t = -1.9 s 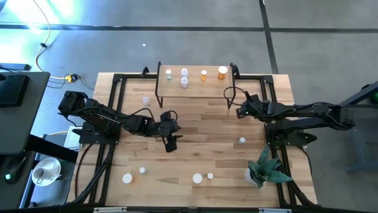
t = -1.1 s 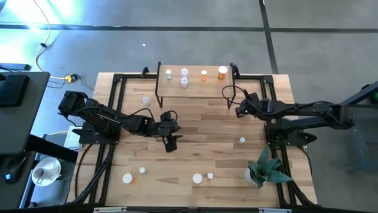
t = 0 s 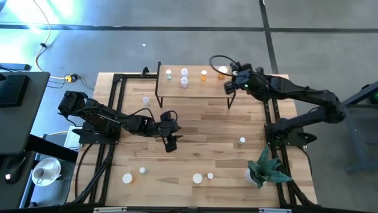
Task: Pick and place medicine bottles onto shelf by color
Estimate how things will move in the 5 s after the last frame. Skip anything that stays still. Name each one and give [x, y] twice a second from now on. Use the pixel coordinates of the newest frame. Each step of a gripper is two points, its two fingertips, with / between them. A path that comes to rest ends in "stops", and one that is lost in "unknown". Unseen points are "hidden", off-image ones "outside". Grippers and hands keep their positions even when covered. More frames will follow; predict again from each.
small orange bottle: [234, 75] [212, 77] [203, 82] hidden hidden hidden [203, 83] stops
robot's left gripper: [181, 129]/[183, 136] [181, 131]/[182, 138] [181, 131]/[182, 138] [181, 131]/[182, 138] [181, 131]/[182, 138] [181, 131]/[182, 138] [180, 131]/[181, 138] [178, 137]/[178, 143] [172, 146]/[172, 153] [157, 164]/[156, 172] [147, 169]/[146, 177]
robot's right gripper: [232, 74]/[236, 73] [210, 78]/[213, 75] [201, 84]/[203, 81] [201, 85]/[203, 82] [201, 84]/[203, 80] [201, 85]/[204, 80] [206, 91]/[209, 85] [209, 114]/[210, 108] [211, 126]/[213, 118] [210, 131]/[212, 123] [210, 131]/[212, 124]

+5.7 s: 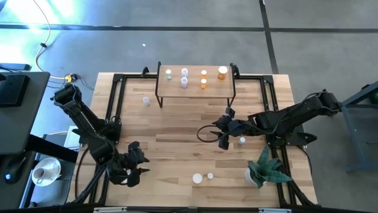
small green bottle: [143, 171] [143, 171] [143, 171] [143, 171] [143, 171] [144, 169] [150, 155] [164, 120] [165, 80] hidden hidden
robot's left gripper: [150, 162]/[150, 170] [147, 160]/[147, 170] [144, 164]/[144, 174] [145, 167]/[145, 177] [145, 167]/[145, 176] [145, 170]/[145, 174] [152, 154]/[152, 159] [166, 117]/[167, 122] [166, 79]/[169, 83] [170, 78]/[172, 82] [169, 80]/[171, 84]

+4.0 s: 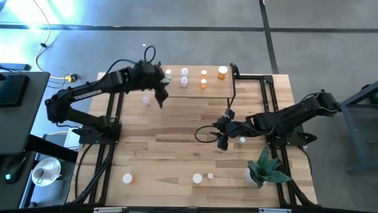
robot's left gripper: [166, 79]/[169, 83] [170, 78]/[172, 82] [169, 80]/[171, 84] [169, 80]/[172, 83] [169, 80]/[172, 84] [168, 77]/[172, 83] [163, 73]/[168, 80] [160, 90]/[164, 97] [155, 100]/[158, 106] [155, 104]/[158, 111] [155, 103]/[158, 111]
robot's right gripper: [210, 132]/[212, 125] [210, 132]/[212, 125] [211, 132]/[213, 125] [211, 132]/[213, 125] [211, 132]/[213, 125] [211, 132]/[213, 125] [211, 132]/[213, 125] [211, 136]/[213, 128] [214, 139]/[216, 126] [213, 152]/[211, 139] [205, 170]/[201, 156]

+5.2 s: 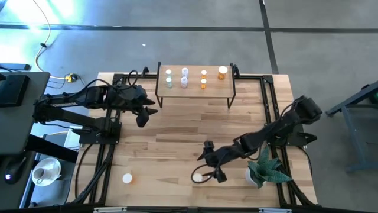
large orange bottle: [197, 178] [197, 178] [197, 178] [197, 178] [197, 178] [198, 179] [198, 179] [199, 159] [212, 125] [224, 92] [226, 79]
robot's right gripper: [203, 175]/[198, 161] [202, 183]/[196, 170] [200, 185]/[194, 172] [200, 186]/[194, 173] [199, 185]/[195, 174] [199, 184]/[195, 175] [199, 184]/[195, 175] [199, 164]/[196, 154] [213, 108]/[217, 98] [228, 79]/[235, 72] [219, 83]/[226, 78]

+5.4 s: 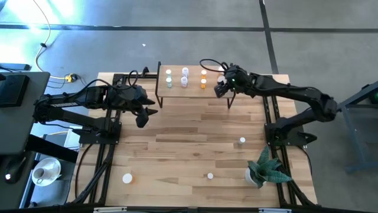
robot's left gripper: [155, 103]/[158, 111] [155, 104]/[158, 111] [155, 104]/[158, 111] [155, 103]/[158, 111] [154, 104]/[156, 112] [150, 112]/[153, 120] [145, 133]/[147, 140] [145, 124]/[148, 131] [138, 109]/[144, 114] [139, 105]/[145, 110] [142, 102]/[148, 105]
robot's right gripper: [218, 83]/[225, 79] [219, 82]/[225, 79] [219, 83]/[225, 79] [218, 81]/[225, 77] [221, 84]/[228, 78] [222, 112]/[227, 104] [215, 135]/[218, 125] [213, 145]/[216, 135] [207, 146]/[208, 136] [207, 140]/[210, 129] [208, 140]/[210, 129]

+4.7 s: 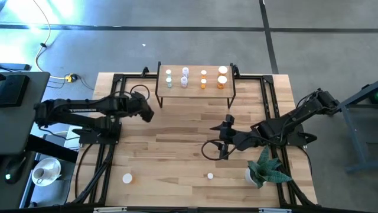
pale lavender bottle: [146, 101] hidden hidden hidden hidden hidden [145, 78] [169, 84] [182, 84] hidden hidden
robot's left gripper: [141, 105]/[147, 109] [142, 102]/[148, 104] [142, 100]/[148, 103] [143, 98]/[149, 101] [145, 99]/[149, 101] [144, 94]/[148, 96] [144, 74]/[148, 76] [171, 80]/[175, 84] [184, 83]/[187, 86] [184, 85]/[188, 88] [183, 86]/[187, 89]

